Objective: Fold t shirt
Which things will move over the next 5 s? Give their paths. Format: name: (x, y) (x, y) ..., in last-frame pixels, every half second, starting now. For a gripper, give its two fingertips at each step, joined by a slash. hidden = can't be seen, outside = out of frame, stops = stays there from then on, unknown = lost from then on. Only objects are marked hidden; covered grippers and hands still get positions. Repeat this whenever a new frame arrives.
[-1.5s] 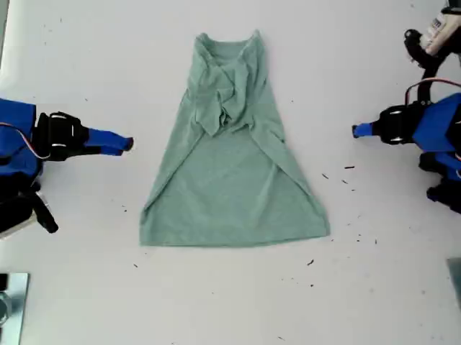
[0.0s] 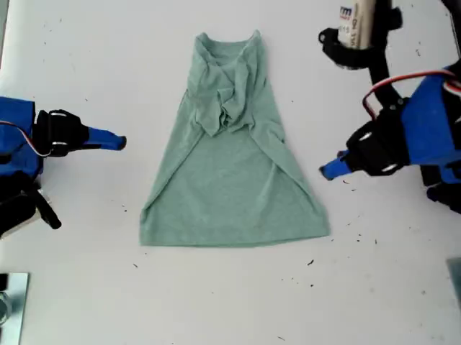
robot's left gripper: (126, 148)/(126, 148) (126, 149)/(126, 149) (126, 148)/(126, 148) (126, 148)/(126, 148) (126, 148)/(126, 148) (126, 148)/(126, 148) (126, 149)/(126, 149) (126, 153)/(126, 153) (134, 188)/(134, 188) (164, 209)/(190, 216) (171, 225)/(180, 228)
robot's right gripper: (341, 157)/(331, 164) (345, 184)/(320, 203) (333, 198)/(323, 206) (342, 194)/(341, 194) (285, 208)/(285, 209) (264, 221)/(244, 241) (341, 159)/(331, 165) (353, 157)/(351, 158) stops

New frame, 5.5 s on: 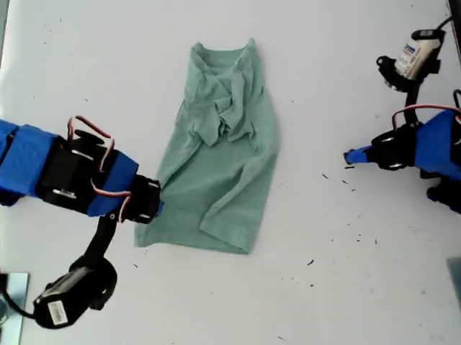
green t-shirt: (215, 156) (221, 150) (225, 146) (225, 146) (225, 146) (225, 146) (225, 146) (225, 145) (226, 151) (230, 193) (223, 171)
robot's left gripper: (158, 213)/(158, 213) (229, 215)/(233, 216) (218, 207)/(238, 214) (131, 176)/(140, 175) (120, 178)/(120, 178) (134, 194)/(142, 195) (180, 223)/(203, 232) (199, 221)/(220, 230) (208, 228)/(209, 228) (202, 280)/(202, 280) (207, 253)/(207, 253)
robot's right gripper: (352, 156)/(350, 157) (352, 157)/(350, 157) (352, 157)/(350, 157) (352, 157)/(350, 157) (352, 159)/(350, 159) (314, 178)/(313, 179) (267, 210)/(243, 226) (258, 221)/(235, 235) (253, 227)/(251, 228) (267, 268)/(266, 270) (246, 224)/(244, 226)

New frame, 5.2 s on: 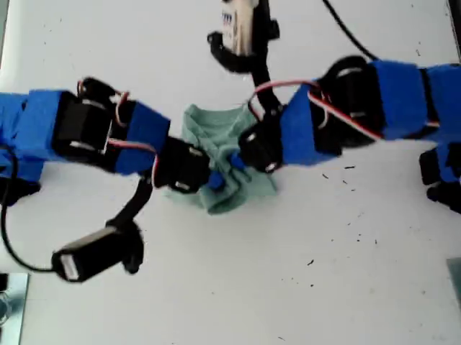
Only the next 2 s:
green t-shirt: (220, 162) (214, 117) (209, 104) stops
robot's left gripper: (222, 183)/(223, 183) (206, 72)/(230, 69) (138, 34)/(159, 23) (130, 124)/(131, 123) (128, 144)/(130, 142)
robot's right gripper: (238, 154)/(236, 155) (261, 50)/(224, 64) (344, 9)/(316, 11) (358, 108)/(355, 108) (360, 134)/(357, 134)

